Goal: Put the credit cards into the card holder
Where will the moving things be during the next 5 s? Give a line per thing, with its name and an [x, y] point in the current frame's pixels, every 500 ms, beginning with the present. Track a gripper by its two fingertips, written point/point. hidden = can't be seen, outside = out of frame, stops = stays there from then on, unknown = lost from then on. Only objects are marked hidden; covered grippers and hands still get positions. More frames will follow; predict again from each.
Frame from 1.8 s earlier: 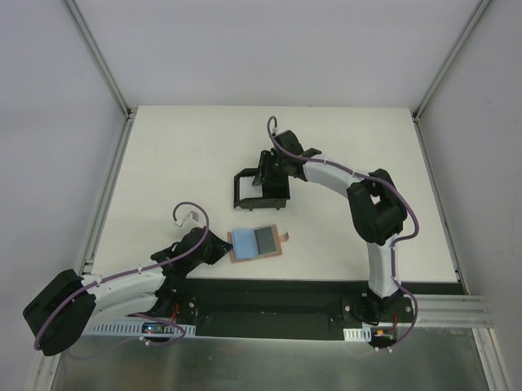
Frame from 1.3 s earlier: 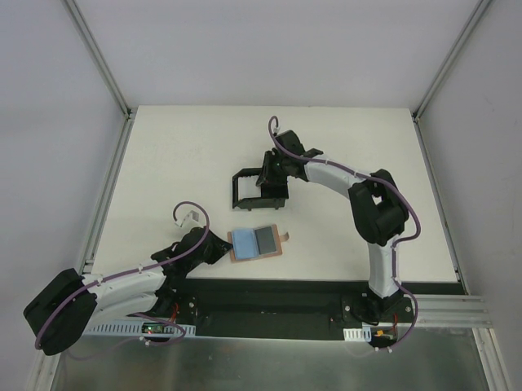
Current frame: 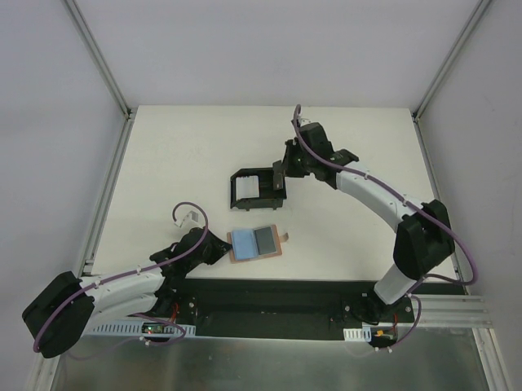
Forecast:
black credit card: [278, 176] hidden hidden hidden [260, 237] [262, 244] [259, 244] [260, 244] [260, 244] [254, 245] [255, 246]
robot's right gripper: [279, 171]/[279, 171] [279, 173]/[279, 173] [286, 182]/[286, 182] [271, 222]/[271, 222] [261, 232]/[261, 232] [264, 239]/[264, 239] [263, 239]/[263, 239] [268, 242]/[268, 242] [263, 240]/[263, 240] [258, 241]/[258, 241] [258, 241]/[262, 242]

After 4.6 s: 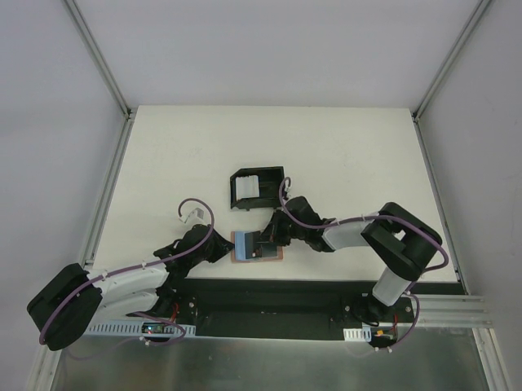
black credit card: [253, 245] [255, 247] [254, 248] [254, 248] [254, 248] [251, 248] [249, 248] [247, 249] stops
robot's right gripper: [257, 240]/[257, 240] [259, 241]/[264, 242] [257, 243]/[261, 244] [255, 244]/[259, 244] [258, 246]/[263, 246] [256, 247]/[259, 247] [254, 248]/[256, 248] [257, 239]/[262, 238] [259, 231]/[281, 227] [261, 235]/[287, 235] [246, 241]/[265, 238]

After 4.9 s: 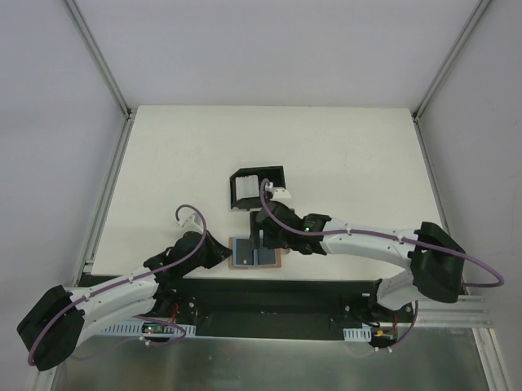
black credit card: [244, 252] [246, 251] [246, 251] [246, 251] [246, 251] [247, 251] [248, 252] [253, 252] [257, 253] [262, 254] [265, 253]
robot's right gripper: [251, 240]/[274, 238] [244, 250]/[263, 247] [237, 249]/[255, 246] [240, 252]/[258, 248] [240, 252]/[258, 249] [238, 251]/[257, 248] [238, 251]/[256, 247] [246, 250]/[260, 247] [251, 248]/[262, 245] [260, 248]/[270, 245] [272, 253]/[282, 250]

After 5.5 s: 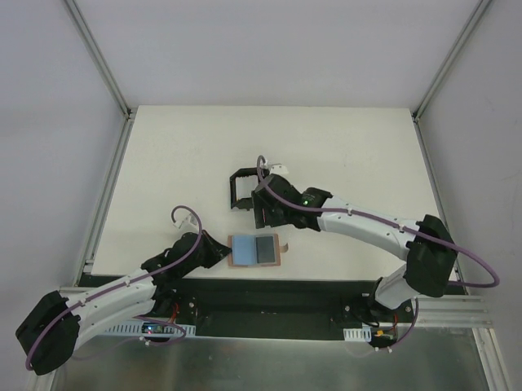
black credit card: hidden hidden hidden hidden hidden hidden hidden [263, 185] [265, 178] [265, 215] [261, 236]
robot's right gripper: [258, 219]/[277, 216] [249, 186]/[268, 186] [251, 185]/[269, 186] [246, 184]/[263, 185] [243, 186]/[260, 188] [246, 184]/[259, 186] [252, 183]/[257, 184] [260, 182]/[260, 182] [265, 169]/[265, 169] [270, 211]/[270, 211] [258, 233]/[258, 233]

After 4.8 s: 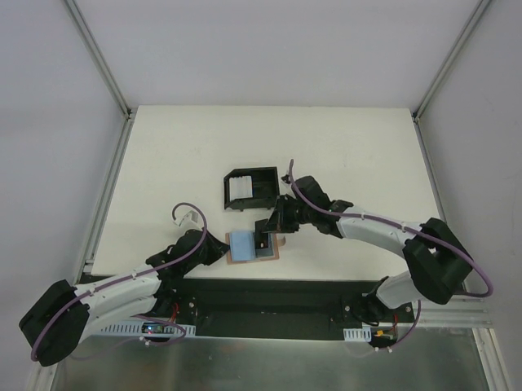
black credit card: [262, 234] [260, 238] [257, 242] [255, 246] [254, 246] [253, 247] [251, 249] stops
robot's right gripper: [263, 230]/[263, 230] [261, 239]/[261, 239] [259, 242]/[259, 242] [257, 242]/[257, 242] [255, 243]/[255, 243] [256, 242]/[262, 242] [253, 243]/[259, 244] [252, 242]/[257, 243] [258, 252]/[260, 252] [254, 268]/[254, 268] [251, 269]/[251, 269]

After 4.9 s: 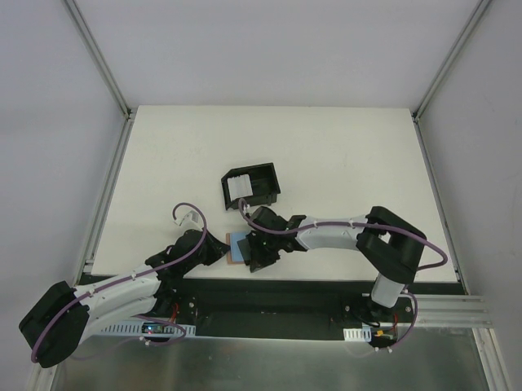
robot's right gripper: [251, 270]/[251, 270] [244, 262]/[245, 262] [247, 261]/[248, 261] [256, 247]/[264, 246] [250, 247]/[259, 247] [246, 246]/[255, 247] [244, 248]/[252, 249] [242, 246]/[251, 246] [241, 248]/[250, 247] [246, 242]/[257, 240] [248, 244]/[255, 242]

